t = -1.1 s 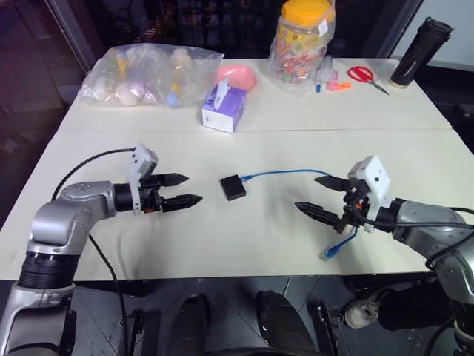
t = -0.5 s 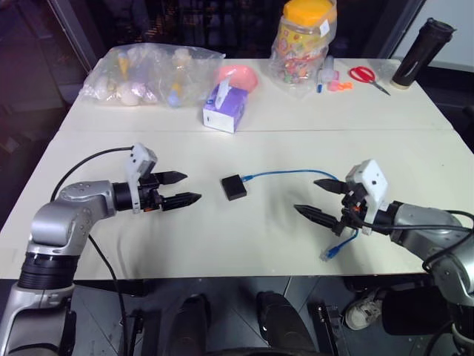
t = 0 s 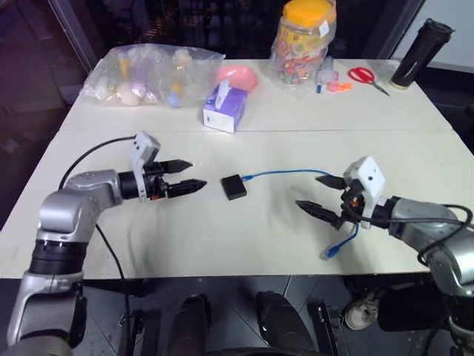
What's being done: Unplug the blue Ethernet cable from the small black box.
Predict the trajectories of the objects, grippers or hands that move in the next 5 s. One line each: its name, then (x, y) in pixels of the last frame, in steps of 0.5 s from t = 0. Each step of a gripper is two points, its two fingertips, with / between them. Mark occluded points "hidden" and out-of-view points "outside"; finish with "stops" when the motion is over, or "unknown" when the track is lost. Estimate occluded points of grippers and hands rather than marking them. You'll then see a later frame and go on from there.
small black box: (233, 188) (228, 188) (227, 176) (238, 144) (240, 132) (241, 129) (248, 123) (266, 125) (266, 121) (262, 120) (259, 122)
blue Ethernet cable: (323, 188) (319, 188) (319, 183) (333, 172) (332, 167) (329, 165) (337, 162) (363, 164) (364, 162) (368, 161) (365, 176)
left gripper: (193, 164)/(207, 182) (184, 173)/(194, 195) (177, 167)/(190, 187) (201, 144)/(211, 155) (239, 130)/(242, 135) (239, 124)/(242, 127) (245, 117)/(248, 119) (262, 119)/(265, 119) (260, 115)/(264, 116) (258, 114)/(262, 114) (255, 117)/(259, 118)
right gripper: (315, 178)/(295, 201) (260, 164)/(251, 189) (243, 164)/(241, 171) (255, 133)/(256, 139) (258, 122)/(258, 128) (275, 122)/(266, 135) (295, 116)/(278, 127) (290, 107)/(285, 97) (280, 109)/(278, 104) (284, 108)/(281, 104) (295, 118)/(292, 116)

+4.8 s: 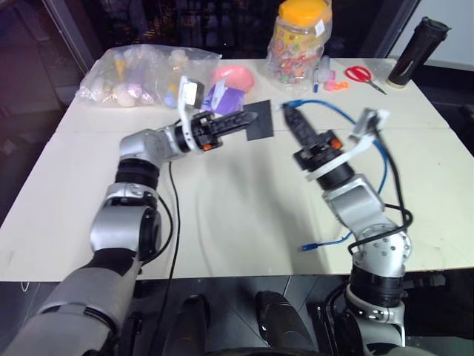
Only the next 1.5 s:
small black box: (258, 120) (260, 127) (267, 138) (270, 148)
blue Ethernet cable: (365, 160) (365, 207) (365, 225) (365, 225)
left gripper: (254, 114)/(258, 115) (258, 123)/(261, 124) (265, 133)/(270, 137) (269, 142)/(274, 148)
right gripper: (285, 108)/(283, 104) (315, 138)/(311, 139) (322, 161)/(308, 165) (321, 165)/(301, 168)

